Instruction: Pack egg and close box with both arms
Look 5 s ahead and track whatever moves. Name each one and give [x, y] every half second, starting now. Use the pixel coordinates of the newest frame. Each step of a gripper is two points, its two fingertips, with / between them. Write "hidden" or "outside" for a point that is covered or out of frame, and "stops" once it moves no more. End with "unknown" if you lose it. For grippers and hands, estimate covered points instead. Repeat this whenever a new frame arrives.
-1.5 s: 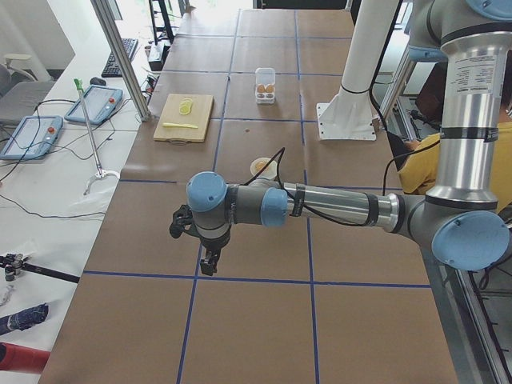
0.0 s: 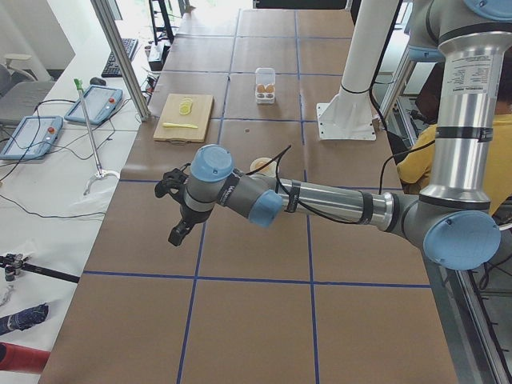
robot's left gripper: [176, 240]/[196, 219] [174, 198]/[197, 183] [213, 174]/[230, 158] [246, 167]/[250, 149] [257, 171]/[258, 158] [258, 173]/[259, 161] [259, 174]/[260, 162] [261, 175]/[262, 163] [261, 176]/[262, 164] [261, 175]/[262, 165] [260, 168]/[261, 159]

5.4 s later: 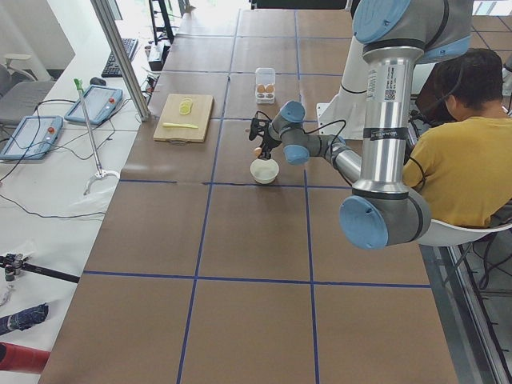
brown egg: [258, 151] [247, 118] [251, 98] [257, 81] [258, 83] [260, 86] [261, 89] hidden hidden hidden hidden
robot's left gripper: [257, 152]/[258, 143] [247, 118]/[250, 110] [251, 93]/[258, 87] [254, 85]/[262, 82] [258, 88]/[266, 86] [262, 89]/[270, 87] [261, 89]/[272, 86] [260, 88]/[275, 84] [251, 83]/[267, 79] [227, 98]/[244, 92] [175, 134]/[197, 129]

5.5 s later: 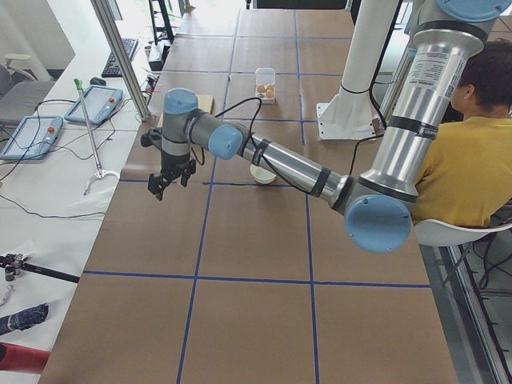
robot's left gripper: [161, 215]/[183, 201] [196, 292]/[211, 265] [222, 293]/[233, 264] [220, 289]/[231, 261] stops
robot's right gripper: [248, 12]/[248, 5] [250, 17]/[248, 12] [254, 33]/[253, 28] [262, 56]/[262, 50] [265, 74]/[265, 73] [264, 77]/[264, 77] [258, 66]/[258, 66] [254, 45]/[254, 42] [257, 22]/[255, 13] [270, 11]/[269, 3] [270, 11]/[270, 3]

